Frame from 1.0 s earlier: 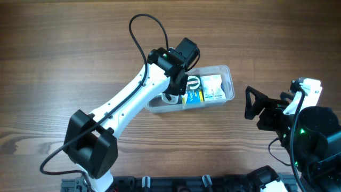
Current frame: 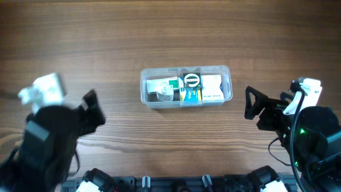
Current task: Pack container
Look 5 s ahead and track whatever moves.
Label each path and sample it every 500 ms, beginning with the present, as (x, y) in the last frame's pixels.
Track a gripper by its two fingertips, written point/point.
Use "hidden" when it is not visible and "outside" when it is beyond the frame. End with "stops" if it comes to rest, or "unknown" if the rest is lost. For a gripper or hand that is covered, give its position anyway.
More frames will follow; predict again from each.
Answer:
robot's left gripper: (61, 99)/(97, 89) (76, 127)/(110, 122) (88, 98)/(116, 95) (100, 111)/(125, 111) stops
robot's right gripper: (249, 89)/(280, 94) (249, 89)/(280, 94) (249, 89)/(280, 94) (249, 88)/(280, 93) (249, 88)/(280, 94) (251, 88)/(284, 93) (240, 106)/(270, 103) (231, 110)/(258, 106) stops

